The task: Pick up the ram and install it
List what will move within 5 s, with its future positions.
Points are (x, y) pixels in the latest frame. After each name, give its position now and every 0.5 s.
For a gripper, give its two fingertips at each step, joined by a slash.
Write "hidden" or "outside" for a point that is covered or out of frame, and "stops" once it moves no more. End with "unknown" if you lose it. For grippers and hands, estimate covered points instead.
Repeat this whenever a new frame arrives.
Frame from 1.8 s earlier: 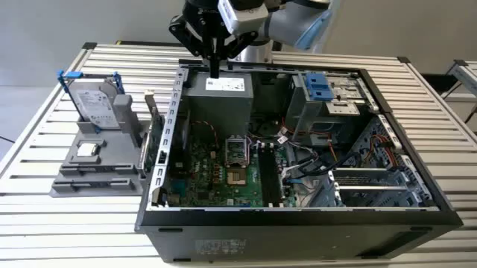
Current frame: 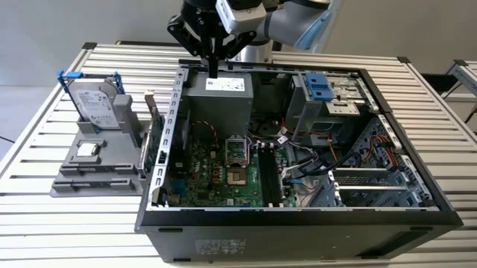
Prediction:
gripper: (214, 74)/(214, 74) (214, 74)/(214, 74) (213, 74)/(213, 74) (209, 74)/(209, 74) (204, 74)/(204, 74) (200, 74)/(200, 74) (196, 74)/(196, 74) (192, 74)/(192, 74) (188, 74)/(188, 74) (183, 74)/(183, 74) (178, 73)/(178, 73)

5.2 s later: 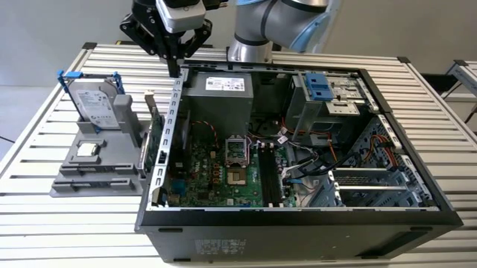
gripper: (176, 73)/(176, 73) (171, 73)/(171, 73) (165, 73)/(165, 73) (160, 73)/(160, 73) (155, 73)/(155, 73) (149, 73)/(149, 73) (144, 73)/(144, 73) (139, 73)/(139, 73) (133, 73)/(133, 73) (127, 73)/(127, 73) (122, 73)/(122, 73)

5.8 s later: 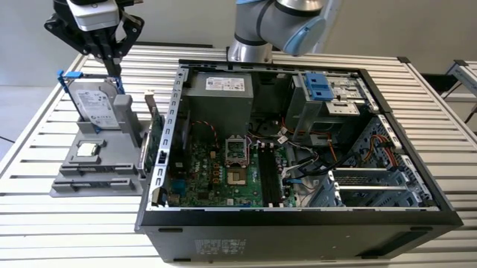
gripper: (116, 73)/(116, 73) (110, 73)/(110, 73) (105, 73)/(105, 73) (99, 73)/(99, 73) (93, 73)/(93, 73) (87, 73)/(87, 73) (81, 73)/(81, 73) (77, 73)/(77, 73) (73, 73)/(73, 73) stops

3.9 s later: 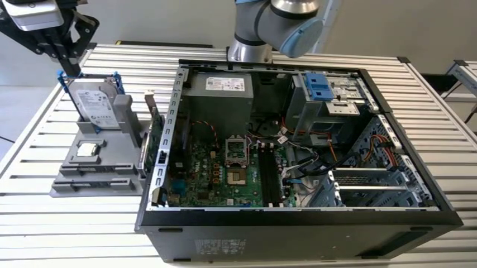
gripper: (74, 73)/(74, 73) (72, 73)/(72, 73) (72, 73)/(72, 73) (72, 73)/(72, 73) (71, 75)/(71, 75) (71, 76)/(71, 76) (71, 77)/(71, 77) (70, 79)/(70, 79) (70, 81)/(70, 81) (69, 83)/(69, 83) (68, 85)/(68, 85)

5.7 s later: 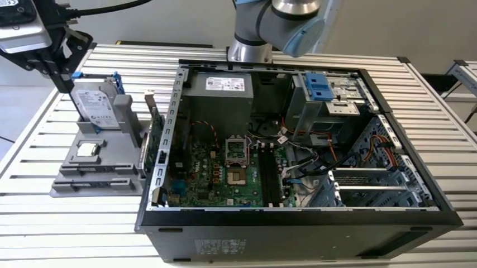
gripper: (67, 89)/(67, 89) (66, 92)/(66, 92) (64, 95)/(64, 95) (63, 98)/(63, 98) (61, 101)/(61, 101) (59, 104)/(59, 104) (58, 107)/(58, 107) (56, 109)/(56, 109) stops

